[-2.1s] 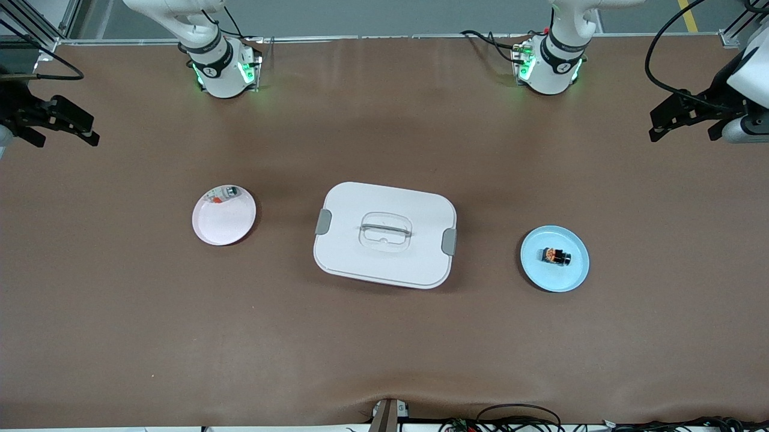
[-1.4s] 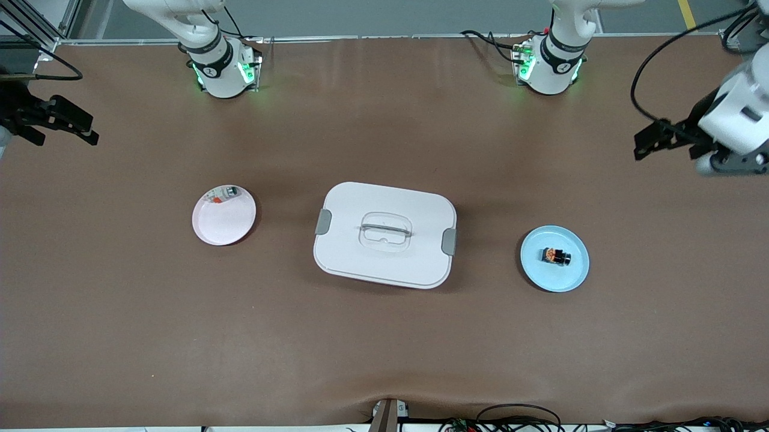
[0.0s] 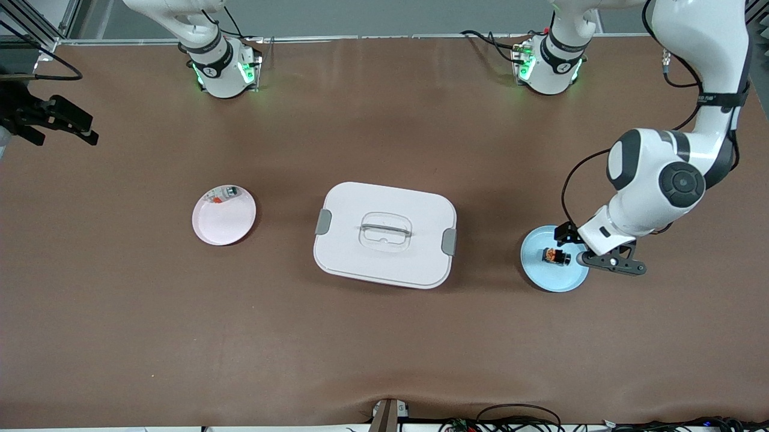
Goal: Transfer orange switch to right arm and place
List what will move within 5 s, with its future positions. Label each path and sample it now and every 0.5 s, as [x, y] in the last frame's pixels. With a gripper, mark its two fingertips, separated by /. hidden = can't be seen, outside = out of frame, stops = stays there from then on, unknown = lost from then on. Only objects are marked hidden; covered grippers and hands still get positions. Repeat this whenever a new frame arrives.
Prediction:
orange and black switch: [556, 257] [556, 257] [556, 257] [556, 257] [556, 257] [558, 255] [563, 241] [544, 220] [504, 196] [456, 170] [403, 149]
robot's left gripper: [561, 243]/[597, 251] [554, 250]/[588, 258] [548, 250]/[581, 259] [545, 251]/[578, 260] [542, 251]/[570, 259] [549, 256]/[574, 262] [562, 241]/[590, 245] [537, 217]/[568, 217] [493, 194]/[524, 190] [445, 171]/[473, 158] [392, 150]/[416, 131]
robot's right gripper: [45, 141]/[94, 141] [45, 141]/[94, 141] [45, 141]/[94, 141] [44, 141]/[94, 140] [44, 141]/[94, 140] [44, 140]/[94, 140] [44, 140]/[94, 140] [35, 133]/[84, 135] [28, 133]/[76, 136] [38, 145]/[85, 147] [58, 172]/[102, 171]

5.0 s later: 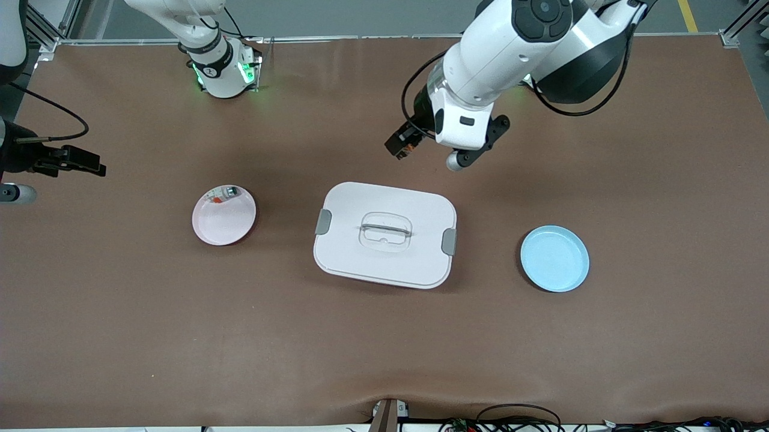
orange and black switch: [401, 149] [361, 144] [337, 144] [328, 139] [328, 140] [327, 139] [327, 139] [327, 139] [327, 139] [327, 140] [325, 147]
robot's left gripper: [391, 149]/[414, 130] [353, 155]/[366, 128] [332, 157]/[336, 126] [325, 151]/[329, 120] [325, 156]/[329, 125] [323, 153]/[328, 123] [323, 153]/[327, 123] [323, 153]/[327, 123] [323, 154]/[328, 123] [324, 158]/[331, 121] [327, 161]/[336, 123]
robot's right gripper: [58, 172]/[102, 171] [109, 178]/[141, 175] [183, 174]/[202, 169] [240, 160]/[260, 148] [287, 145]/[311, 132] [306, 140]/[332, 127] [312, 140]/[338, 126] [326, 138]/[347, 126] [334, 137]/[345, 132] [336, 139]/[347, 134] [332, 148]/[344, 140]

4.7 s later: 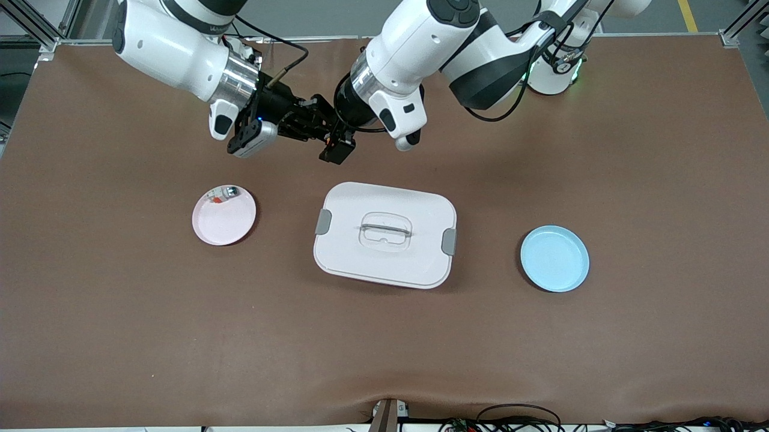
orange and black switch: [327, 140] [320, 151] [288, 165] [260, 178] [232, 191] [222, 198] [219, 207] [223, 214] stops
robot's left gripper: [323, 157]/[331, 118] [335, 163]/[346, 126] [384, 164]/[411, 135] [469, 180]/[508, 158] [536, 200]/[580, 180] [582, 208]/[630, 192] [603, 207]/[653, 196] [628, 199]/[680, 192] [645, 164]/[697, 161] [656, 147]/[710, 145] [657, 139]/[711, 137]
robot's right gripper: [337, 140]/[348, 135] [325, 155]/[337, 145] [279, 170]/[288, 156] [234, 182]/[240, 167] [221, 196]/[225, 182] [214, 204]/[217, 191] [212, 216]/[215, 204] [218, 223]/[220, 211] stops

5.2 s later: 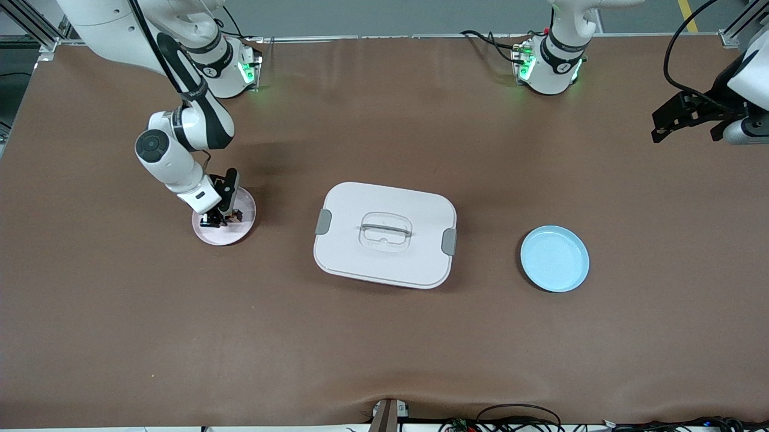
robot's right gripper: [222, 225]/[226, 211] [209, 229]/[216, 201] [189, 213]/[201, 183] [151, 199]/[169, 168] [98, 187]/[123, 157] [84, 169]/[121, 147] [90, 165]/[134, 154] [77, 159]/[123, 161] [42, 154]/[91, 160] [32, 159]/[83, 158] [31, 155]/[81, 153]

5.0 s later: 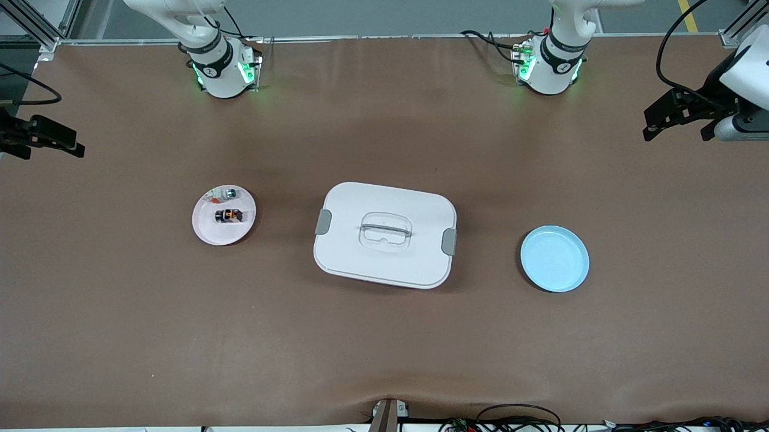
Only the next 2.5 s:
robot's right gripper: [31, 154]/[81, 153] [33, 146]/[83, 143] [39, 142]/[87, 140] [45, 137]/[92, 136] [47, 140]/[94, 139] [48, 145]/[97, 143]

